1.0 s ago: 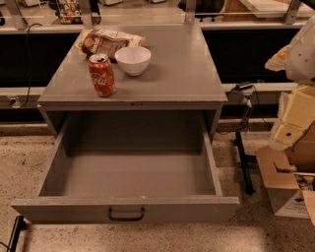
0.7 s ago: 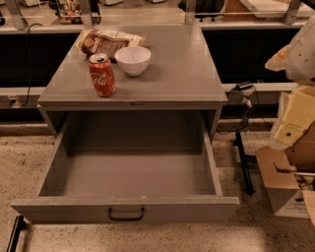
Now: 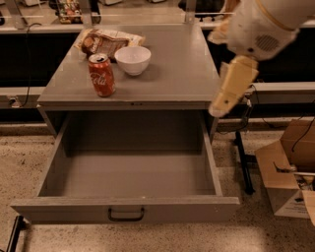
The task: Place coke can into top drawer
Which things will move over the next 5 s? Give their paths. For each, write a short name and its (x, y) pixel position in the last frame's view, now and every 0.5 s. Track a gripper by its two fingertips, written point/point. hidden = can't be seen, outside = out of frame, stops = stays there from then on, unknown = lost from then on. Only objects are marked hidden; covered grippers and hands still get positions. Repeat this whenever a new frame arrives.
red coke can: (102, 75) (102, 75) (102, 75) (102, 75) (102, 75) (102, 75) (102, 75) (102, 76) (104, 77) (113, 76) (120, 69)
robot gripper with yellow fingers: (215, 114)/(209, 38) (176, 89)/(176, 10) (158, 91)/(164, 21) (134, 89)/(149, 33) (113, 81)/(136, 34) (99, 78)/(125, 37) (89, 73)/(112, 41) (83, 68)/(101, 46) (86, 65)/(96, 53) (95, 64)/(104, 51) (103, 57)/(113, 43)

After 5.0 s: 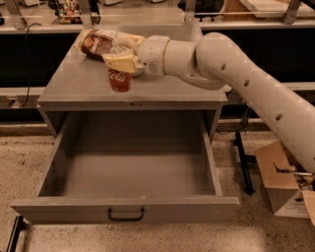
red coke can: (120, 69) (113, 64) (106, 79) (99, 98) (98, 110) (104, 124) (121, 140) (129, 149) (135, 156) (137, 159) (137, 161)
robot gripper with yellow fingers: (103, 57)/(113, 43) (96, 52)/(106, 35) (89, 67)/(98, 51) (82, 87)/(91, 71) (81, 100)/(90, 85) (86, 115)/(94, 100) (103, 134)/(108, 119) (115, 145)/(118, 129) (123, 153)/(125, 137) (125, 157)/(127, 141) (128, 166)/(130, 135)

